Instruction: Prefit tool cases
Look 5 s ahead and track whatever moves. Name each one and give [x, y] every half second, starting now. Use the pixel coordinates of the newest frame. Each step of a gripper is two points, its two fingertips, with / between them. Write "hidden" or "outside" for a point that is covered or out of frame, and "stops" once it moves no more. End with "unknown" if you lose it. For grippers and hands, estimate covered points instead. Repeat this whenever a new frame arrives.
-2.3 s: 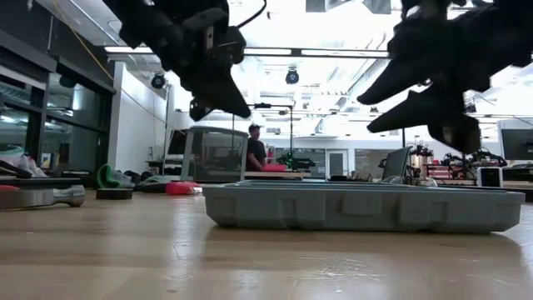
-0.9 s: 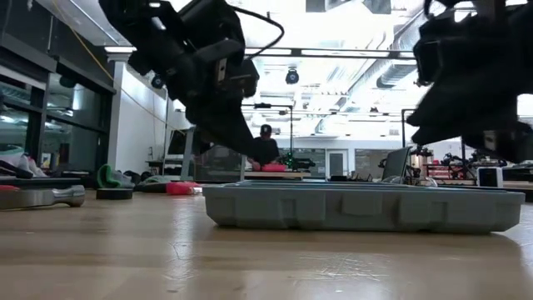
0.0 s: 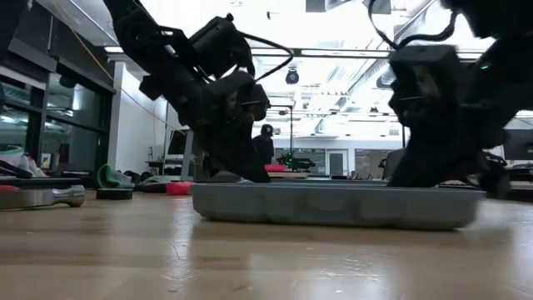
gray plastic tool case: [336, 205] [323, 202] [309, 198] stops
robot's left gripper: [264, 191]/[264, 191] [263, 180]/[263, 180] [263, 146]/[263, 146] [254, 149]/[254, 149] [253, 147]/[253, 147] [250, 155]/[250, 155] [240, 165]/[239, 158] [244, 167]/[243, 157] stops
robot's right gripper: [389, 199]/[389, 199] [363, 196]/[363, 196] [364, 194]/[364, 194] [352, 190]/[352, 190] [332, 158]/[332, 158] [330, 109]/[330, 109] [341, 129]/[341, 129] [348, 138]/[348, 138] stops

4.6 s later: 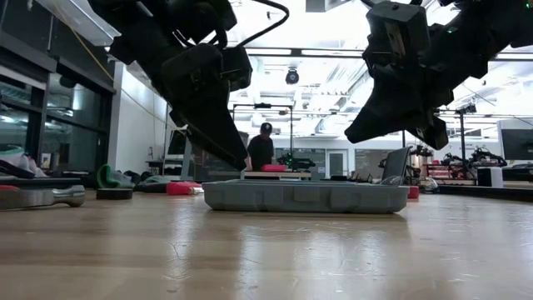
robot's left gripper: [244, 167]/[247, 157] [243, 169]/[245, 158] [229, 180]/[221, 177] [259, 171]/[262, 167] [265, 169]/[272, 157] [285, 148]/[289, 135] [285, 147]/[285, 133] [248, 172]/[249, 161] [251, 171]/[254, 162] stops
robot's right gripper: [349, 140]/[349, 140] [348, 140]/[348, 140] [348, 143]/[348, 143] [334, 146]/[334, 146] [328, 135]/[328, 135] [313, 128]/[313, 128] [299, 99]/[299, 99] [307, 110]/[307, 110] [314, 116]/[314, 116] stops

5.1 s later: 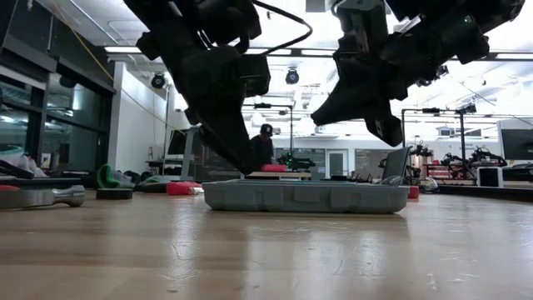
gray plastic tool case: [306, 197] [306, 197] [307, 197] [310, 196] [314, 195] [313, 193] [315, 196] stops
small flat red tool: hidden hidden hidden hidden hidden hidden [241, 176] [192, 189] [179, 195] stops
robot's left gripper: [250, 172]/[253, 161] [247, 175]/[242, 171] [240, 212]/[235, 212] [238, 219]/[237, 220] [247, 209]/[247, 208] [254, 182]/[254, 180] [242, 176]/[241, 173] [191, 182]/[191, 181] [179, 199]/[181, 197] [203, 157]/[209, 148] [298, 149]/[303, 140]
robot's right gripper: [314, 121]/[314, 121] [326, 137]/[326, 137] [326, 142]/[326, 142] [343, 176]/[343, 176] [339, 194]/[339, 194] [339, 196]/[339, 196] [343, 200]/[343, 200] [343, 200]/[343, 200] [341, 191]/[341, 191] [351, 158]/[351, 158] [357, 162]/[357, 162]

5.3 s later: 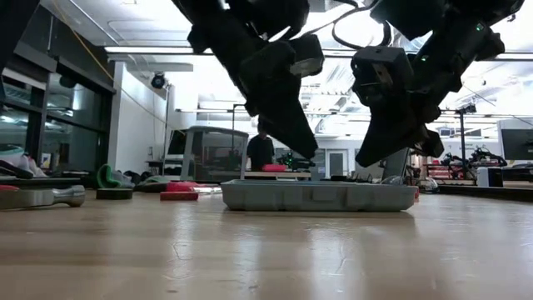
gray plastic tool case: [318, 196] [318, 196] [330, 196] [335, 196] [339, 197] [331, 196] [330, 196] [330, 196] [335, 196] [323, 195] [321, 195]
robot's left gripper: [312, 157]/[315, 150] [306, 195]/[307, 197] [312, 205]/[316, 206] [318, 204]/[323, 205] [324, 206]/[327, 207] [322, 191]/[322, 191] [330, 183]/[331, 182] [327, 192]/[329, 195] [323, 207]/[324, 209] [313, 195]/[314, 195] [319, 167]/[319, 167]
robot's right gripper: [360, 165]/[360, 165] [363, 167]/[363, 167] [364, 168]/[364, 168] [364, 169]/[364, 169] [365, 169]/[365, 169] [377, 182]/[377, 182] [364, 173]/[364, 173] [365, 174]/[365, 174] [366, 175]/[366, 175] [371, 177]/[371, 177] [363, 167]/[363, 167]

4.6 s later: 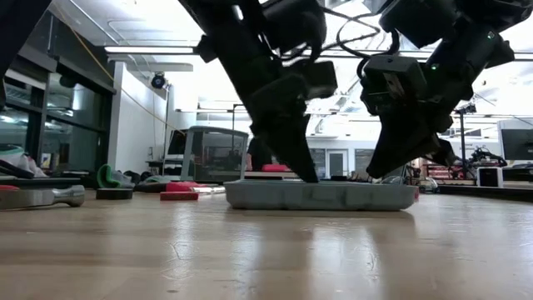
gray plastic tool case: [320, 195] [321, 195] [321, 195] [321, 195] [331, 196] [341, 197] [342, 197] [344, 197] [346, 197] [346, 196] [339, 196]
robot's left gripper: [316, 183]/[316, 182] [304, 174]/[304, 174] [282, 175]/[289, 171] [263, 174]/[275, 169] [269, 204]/[281, 202] [271, 204]/[283, 203] [273, 204]/[284, 203] [273, 204]/[284, 204] [272, 204]/[283, 203] [271, 204]/[282, 204] [274, 198]/[283, 197]
robot's right gripper: [371, 177]/[371, 177] [355, 157]/[355, 158] [340, 151]/[340, 157] [312, 166]/[311, 169] [321, 187]/[318, 187] [343, 221]/[339, 218] [346, 223]/[342, 220] [353, 222]/[349, 219] [349, 231]/[346, 228] [359, 192]/[359, 192] [358, 169]/[358, 169]

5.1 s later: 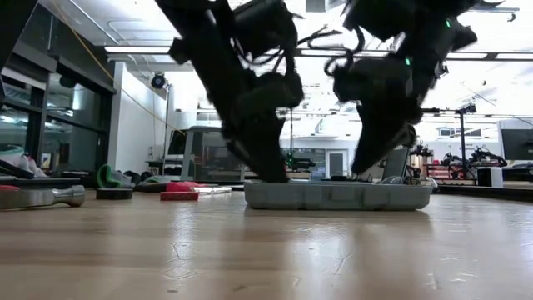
gray plastic tool case: [338, 196] [336, 196] [333, 196] [339, 194] [339, 194] [335, 194] [320, 194] stops
robot's left gripper: [279, 187]/[288, 185] [293, 183]/[293, 182] [295, 180]/[295, 180] [328, 145]/[329, 141] [342, 159]/[348, 152] [331, 194]/[336, 197] [308, 198]/[312, 196] [318, 188]/[321, 186] [315, 198]/[315, 200] [302, 194]/[300, 196] [311, 205]/[309, 207]
robot's right gripper: [355, 171]/[355, 172] [349, 177]/[349, 177] [355, 206]/[355, 206] [379, 179]/[379, 179] [398, 173]/[398, 173] [389, 172]/[389, 172] [377, 177]/[377, 177] [369, 194]/[369, 194] stops

